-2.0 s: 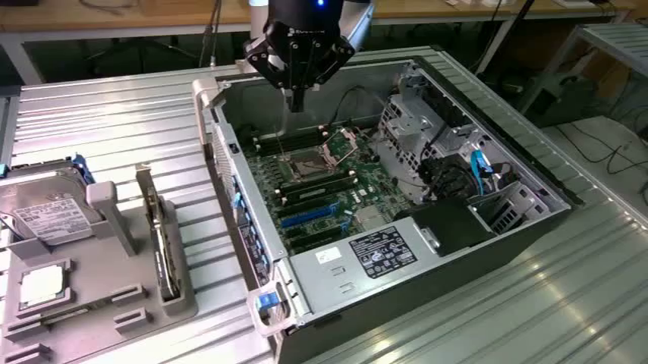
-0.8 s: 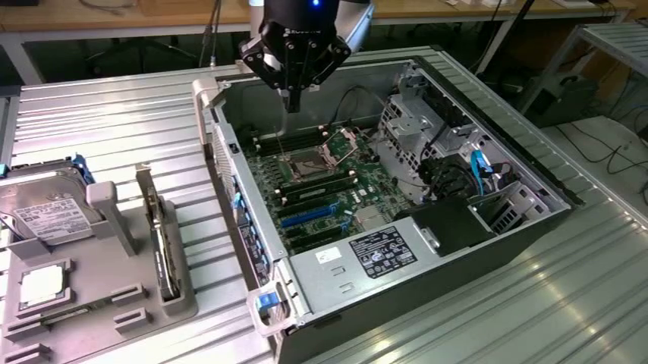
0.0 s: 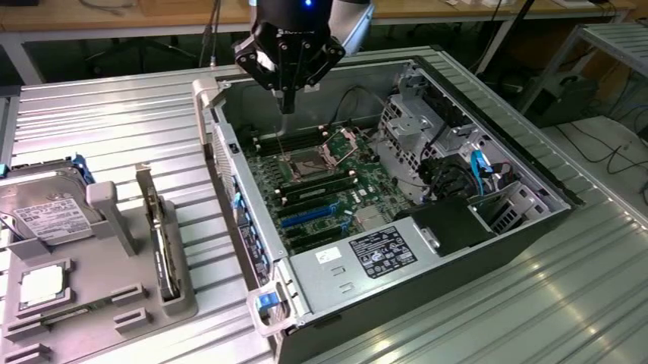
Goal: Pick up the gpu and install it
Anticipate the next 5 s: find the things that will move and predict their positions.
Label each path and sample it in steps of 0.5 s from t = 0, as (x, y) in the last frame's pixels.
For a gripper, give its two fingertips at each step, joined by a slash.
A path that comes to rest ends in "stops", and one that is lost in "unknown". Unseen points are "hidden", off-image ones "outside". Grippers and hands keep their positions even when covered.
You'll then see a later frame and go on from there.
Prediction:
gripper: (287, 108)/(286, 108) (283, 109)/(282, 109) (279, 109)/(278, 109) (275, 110)/(275, 110) (272, 111)/(271, 111) (267, 111)/(267, 111) (264, 112)/(263, 112) (259, 113)/(259, 113) (256, 113)/(255, 113) (252, 114)/(252, 114) (246, 115)/(246, 115)

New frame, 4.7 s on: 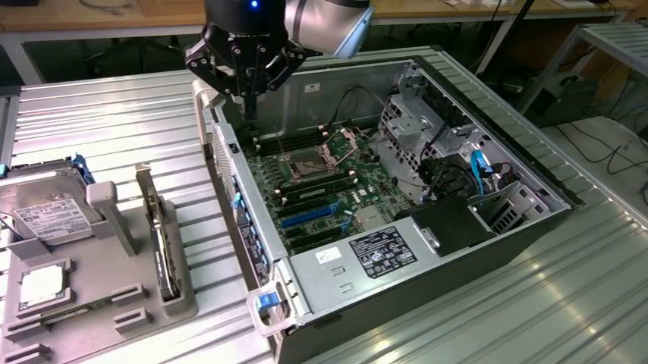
gripper: (250, 114)/(249, 114) (245, 115)/(244, 115) (241, 116)/(240, 116) (236, 116)/(236, 116) (232, 117)/(232, 117) (228, 118)/(228, 118) (223, 119)/(222, 119) (218, 119)/(218, 119) (214, 120)/(214, 120) (208, 121)/(208, 121) (203, 122)/(203, 122)

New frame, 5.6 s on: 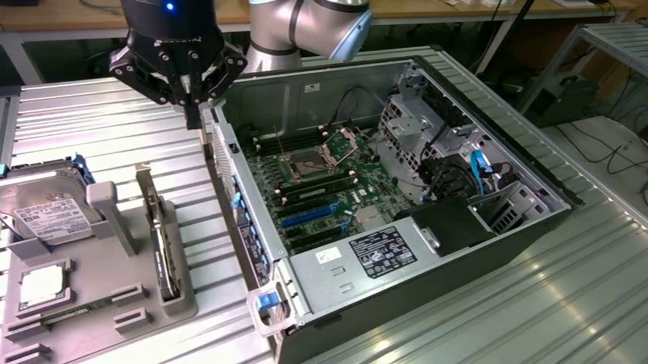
gripper: (196, 123)/(196, 123) (191, 124)/(191, 124) (186, 125)/(186, 125) (181, 126)/(181, 126) (176, 126)/(175, 127) (171, 127)/(170, 127) (165, 128)/(164, 128) (159, 129)/(158, 129) (151, 131)/(151, 131) (145, 132)/(144, 132) (138, 133)/(138, 133)

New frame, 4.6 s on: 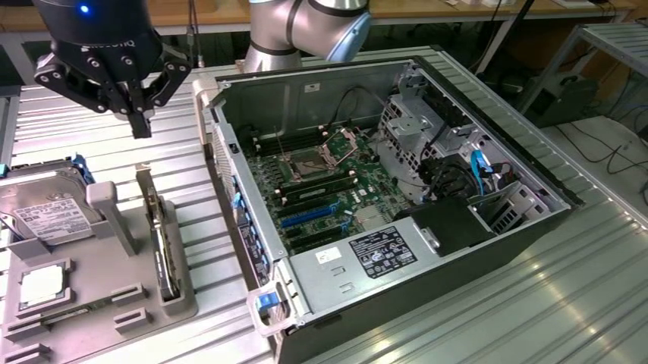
gripper: (143, 132)/(143, 132) (137, 133)/(136, 133) (130, 134)/(130, 134) (130, 134)/(130, 134) (130, 134)/(130, 134) (130, 134)/(130, 134) (142, 133)/(118, 136) (153, 130)/(105, 136) (158, 127)/(96, 136) (157, 130)/(94, 141) (158, 138)/(94, 150)

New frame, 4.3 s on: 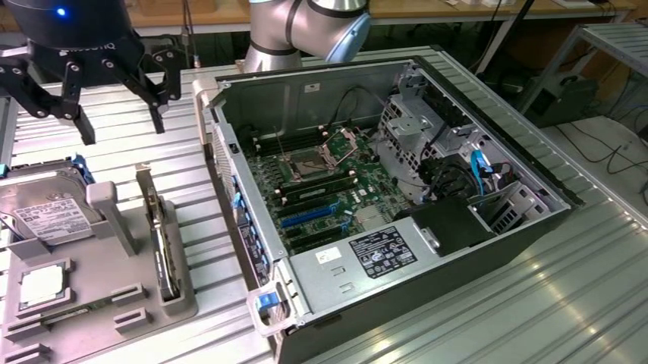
gripper: (157, 128)/(95, 138) (158, 135)/(94, 147) (158, 141)/(94, 153) (157, 146)/(93, 159) (158, 152)/(96, 167) (161, 162)/(99, 177) (163, 167)/(102, 183) (164, 170)/(103, 186) (165, 175)/(106, 191) (167, 179)/(109, 195) (168, 183)/(110, 198)

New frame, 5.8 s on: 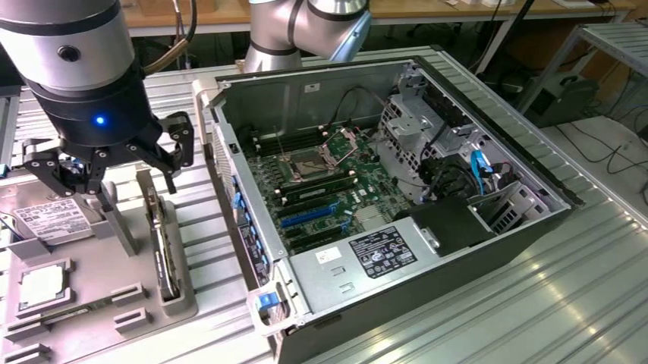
gripper: (169, 188)/(112, 204) (170, 192)/(114, 208) (172, 196)/(116, 212) (173, 199)/(117, 215) (174, 203)/(119, 219) (175, 206)/(121, 222) (176, 210)/(123, 227) (177, 214)/(125, 230) (178, 217)/(127, 233) (179, 220)/(128, 236) (181, 225)/(130, 241)

